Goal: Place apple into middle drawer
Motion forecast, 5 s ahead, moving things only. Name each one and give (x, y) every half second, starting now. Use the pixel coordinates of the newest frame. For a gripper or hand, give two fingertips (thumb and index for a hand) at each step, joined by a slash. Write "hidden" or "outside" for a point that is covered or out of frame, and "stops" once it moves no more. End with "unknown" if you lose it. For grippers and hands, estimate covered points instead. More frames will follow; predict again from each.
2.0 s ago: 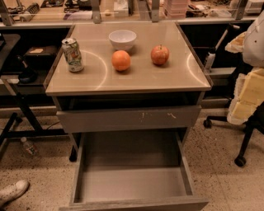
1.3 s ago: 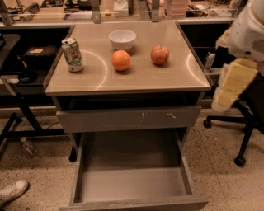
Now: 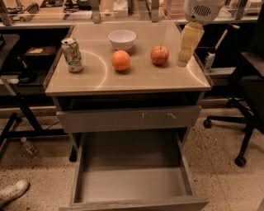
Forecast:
robot gripper: (181, 65)/(180, 53) (176, 63)/(175, 51) (169, 60)/(169, 47) (164, 57)/(163, 45) (160, 57)/(160, 45) (157, 59)/(158, 47) (157, 64)/(158, 51) (158, 67)/(158, 53) (158, 67)/(158, 53) (158, 67)/(159, 54) (159, 66)/(159, 56)
human hand: outside outside outside outside outside (3, 130)/(5, 133) (7, 134)/(9, 138) (8, 135)/(9, 139) outside outside outside

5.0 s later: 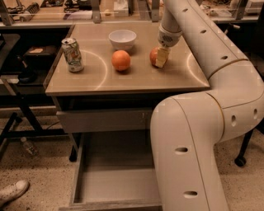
red apple: (159, 57) (158, 57) (158, 54) (165, 50) (170, 56) (174, 66) (182, 75) (182, 89) (171, 107) (157, 125) (148, 137)
robot gripper: (159, 66)/(159, 56) (158, 66)/(159, 55) (158, 64)/(158, 54) (165, 61)/(165, 49) (170, 68)/(170, 56) (174, 79)/(174, 66) (182, 90)/(181, 74) (181, 104)/(181, 88) (170, 122)/(170, 106) (156, 140)/(157, 124) (146, 151)/(149, 135)

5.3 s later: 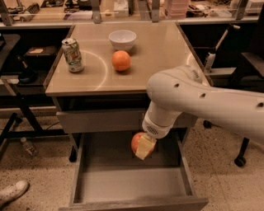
red apple: (143, 144) (139, 150) (138, 154) (136, 160) (135, 167) (133, 171) (133, 174) (134, 175) (134, 177) (134, 179) (134, 182)
robot gripper: (139, 158)/(143, 143) (135, 163)/(139, 149) (133, 166)/(138, 152) (131, 171)/(136, 159) (129, 176)/(134, 165) (128, 180)/(132, 169) (128, 183)/(132, 172) (128, 183)/(132, 173) (128, 185)/(133, 175) (129, 187)/(133, 177) (129, 190)/(133, 180)

